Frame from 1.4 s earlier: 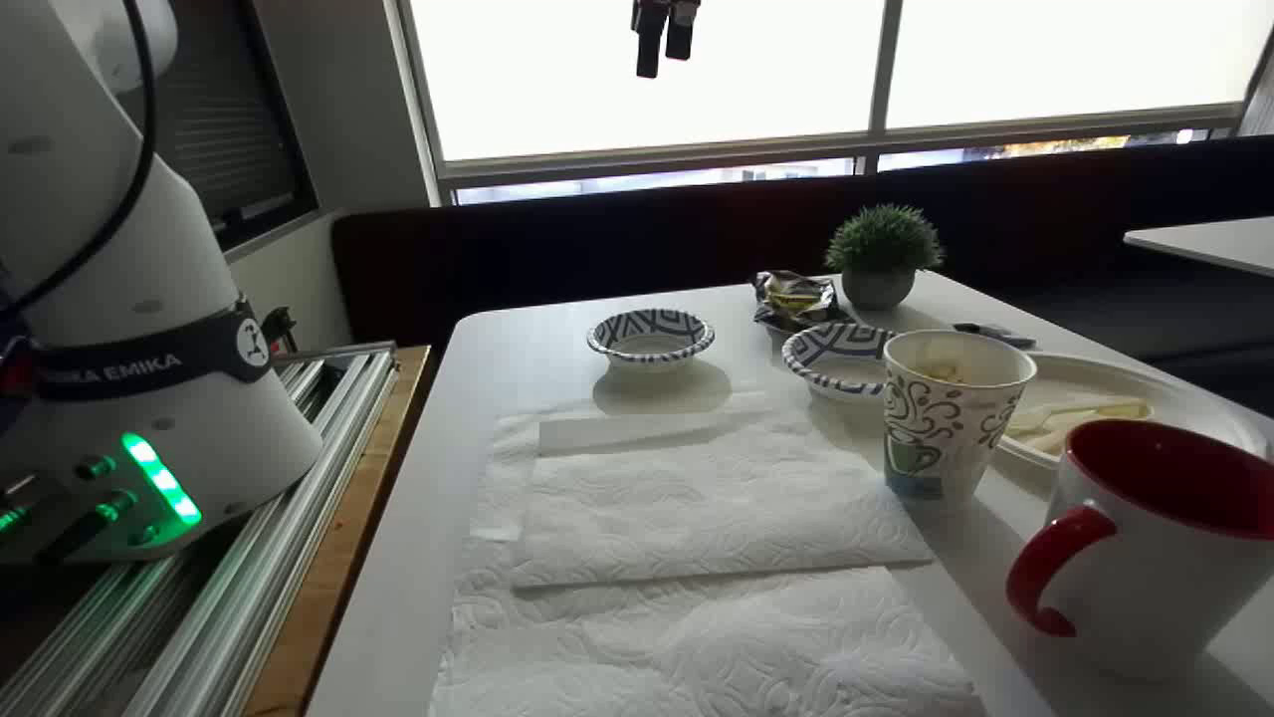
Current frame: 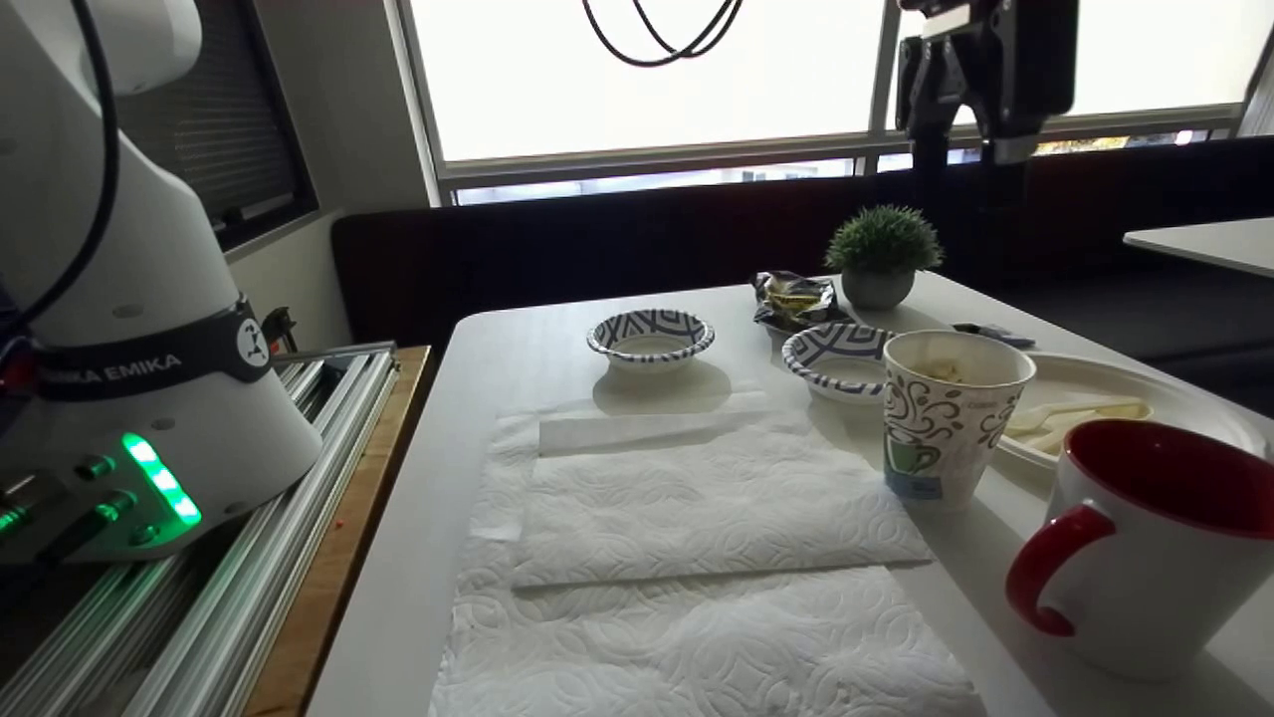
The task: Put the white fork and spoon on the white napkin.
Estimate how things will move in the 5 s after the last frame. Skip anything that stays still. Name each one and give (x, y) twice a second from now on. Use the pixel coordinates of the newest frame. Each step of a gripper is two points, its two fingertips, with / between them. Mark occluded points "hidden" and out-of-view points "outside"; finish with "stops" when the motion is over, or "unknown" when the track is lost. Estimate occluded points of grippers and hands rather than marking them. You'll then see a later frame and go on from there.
white plastic fork: (1059, 412) (1059, 412) (1059, 412) (1059, 412) (1059, 412) (1059, 412) (1057, 410) (1051, 388) (1048, 308) (994, 224) (918, 201)
white plastic spoon: (1083, 422) (1083, 422) (1083, 422) (1083, 422) (1083, 422) (1083, 423) (1081, 421) (1076, 394) (1082, 311) (1028, 222) (944, 202)
gripper: (998, 203)/(932, 192) (1046, 278)/(968, 254) (1076, 304)/(994, 273) (1146, 352)/(1046, 310) (1136, 385)/(1045, 340) (1106, 428)/(1043, 390) (1105, 422)/(1056, 392) (1078, 413)/(1064, 404) (1108, 361)/(1094, 354) (1026, 222)/(1013, 217) (928, 186)/(916, 182)

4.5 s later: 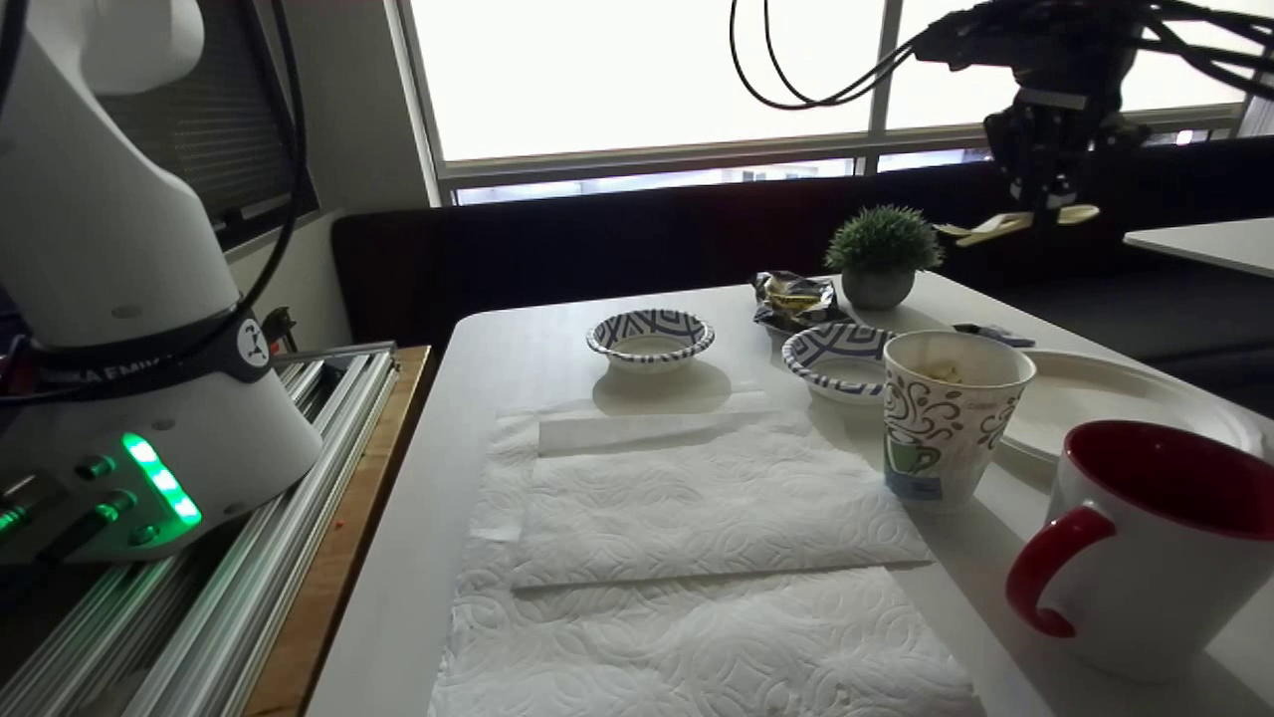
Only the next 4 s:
white plastic fork: (999, 225) (923, 203) (819, 202) (675, 224) (628, 290) (673, 359) (671, 390) (670, 421) (669, 440)
white plastic spoon: (1033, 223) (950, 203) (841, 205) (695, 232) (653, 300) (707, 365) (708, 402) (710, 438) (711, 460)
gripper: (1039, 228)/(1026, 223) (928, 185)/(916, 181) (842, 221)/(832, 215) (700, 240)/(694, 234) (657, 317)/(656, 310) (720, 378)/(716, 370) (714, 431)/(705, 406) (715, 265)/(686, 241) (707, 212)/(680, 191)

